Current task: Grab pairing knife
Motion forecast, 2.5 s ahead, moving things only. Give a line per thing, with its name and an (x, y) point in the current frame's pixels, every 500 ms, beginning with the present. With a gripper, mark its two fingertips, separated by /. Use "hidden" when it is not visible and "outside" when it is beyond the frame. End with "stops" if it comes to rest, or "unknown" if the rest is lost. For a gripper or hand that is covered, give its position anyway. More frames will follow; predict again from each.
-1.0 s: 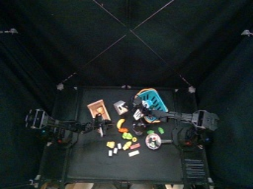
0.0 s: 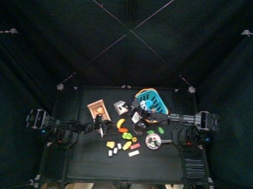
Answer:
robot's right gripper: (128, 115)/(132, 110) (125, 115)/(129, 109) (124, 113)/(128, 108) (125, 112)/(129, 107) (126, 110)/(129, 108) (126, 110)/(128, 107)

